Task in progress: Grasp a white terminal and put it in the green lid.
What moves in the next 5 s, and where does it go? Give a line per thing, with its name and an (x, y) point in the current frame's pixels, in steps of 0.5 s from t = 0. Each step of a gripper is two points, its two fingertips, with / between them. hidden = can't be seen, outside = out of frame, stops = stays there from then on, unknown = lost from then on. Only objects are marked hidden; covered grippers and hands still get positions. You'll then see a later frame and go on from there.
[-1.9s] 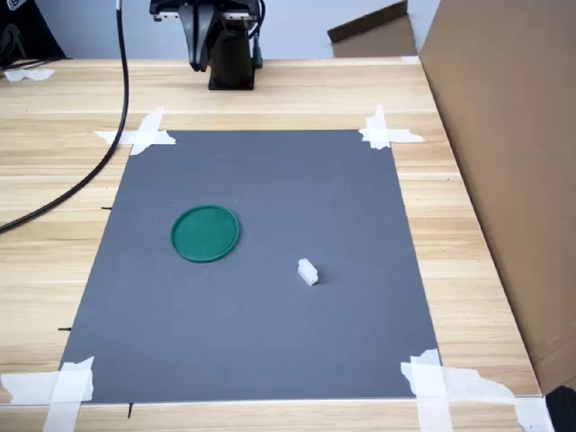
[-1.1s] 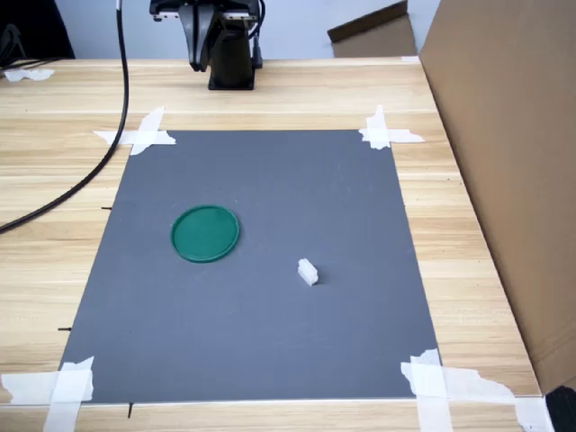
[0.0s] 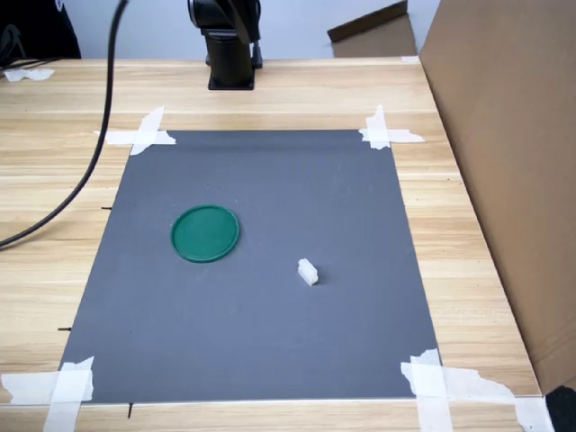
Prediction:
gripper: (252, 44)/(252, 44) (261, 39)/(261, 39) (230, 67)/(230, 67) (273, 94)/(255, 106) (330, 106)/(291, 145) (354, 164)/(331, 201) (305, 193)/(259, 225) (267, 190)/(224, 221) (286, 270)/(242, 304) (343, 262)/(309, 296) (350, 253)/(315, 287)

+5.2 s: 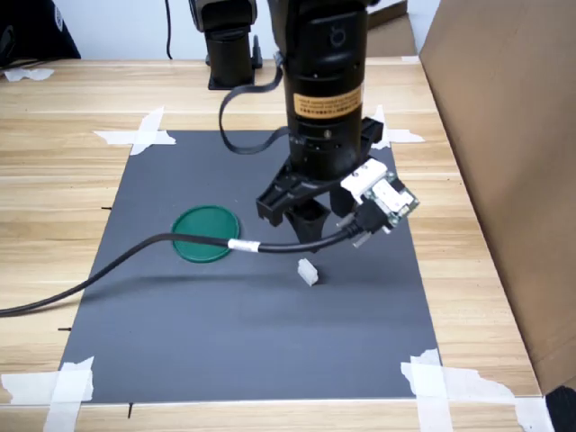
gripper: (343, 217)/(307, 251) (278, 205)/(240, 233) (288, 220)/(255, 249) (313, 226)/(275, 254) (318, 229)/(283, 260) (320, 247)/(284, 277) (319, 256)/(286, 287) (316, 261)/(290, 286) (314, 269)/(307, 275) (314, 268)/(307, 274) (299, 235)/(291, 242)

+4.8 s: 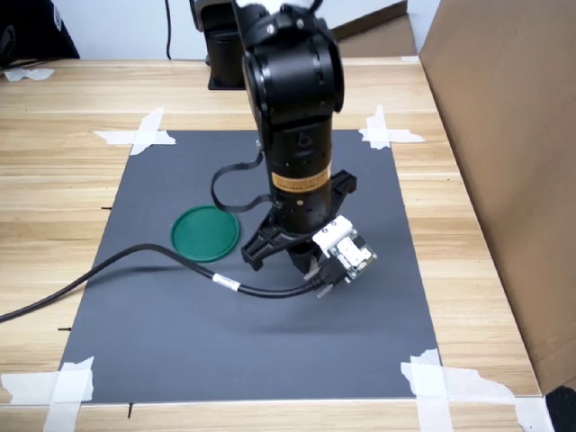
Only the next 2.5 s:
white terminal: (311, 263) hidden hidden hidden (204, 220) (204, 220)
gripper: (310, 258)/(303, 265) (227, 212)/(218, 217) (199, 212)/(190, 218) (205, 221)/(197, 226) (219, 210)/(188, 231) (193, 150)/(149, 160)

